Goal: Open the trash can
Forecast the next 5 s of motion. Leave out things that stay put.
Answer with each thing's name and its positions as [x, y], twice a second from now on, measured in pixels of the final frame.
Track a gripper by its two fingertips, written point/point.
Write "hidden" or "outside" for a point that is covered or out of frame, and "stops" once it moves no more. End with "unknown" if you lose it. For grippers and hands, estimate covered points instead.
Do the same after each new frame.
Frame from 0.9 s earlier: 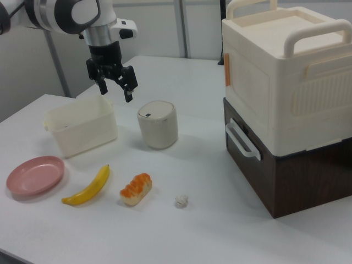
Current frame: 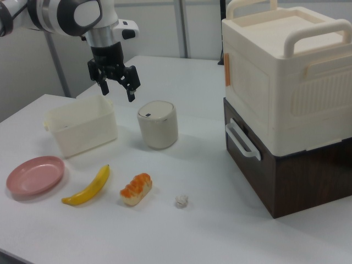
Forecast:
gripper: [132, 100]/[108, 94] [132, 100]/[108, 94] [132, 100]/[108, 94] [132, 100]/[108, 94] [132, 100]/[108, 95] [130, 103]/[111, 99] [123, 106]/[122, 106] [139, 122]/[139, 122] [152, 122]/[152, 122] [155, 114]/[155, 114] [158, 116]/[157, 116]

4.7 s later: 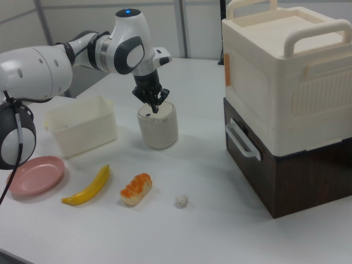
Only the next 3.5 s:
small white trash can: [158, 125] [158, 125] [158, 124] [158, 124] [158, 121] [158, 118] stops
gripper: [157, 112]/[157, 112] [158, 115]/[158, 115] [158, 115]/[158, 115] [157, 110]/[156, 110] [150, 93]/[140, 92] [150, 96]/[126, 93] [142, 94]/[117, 91] [139, 95]/[116, 90]

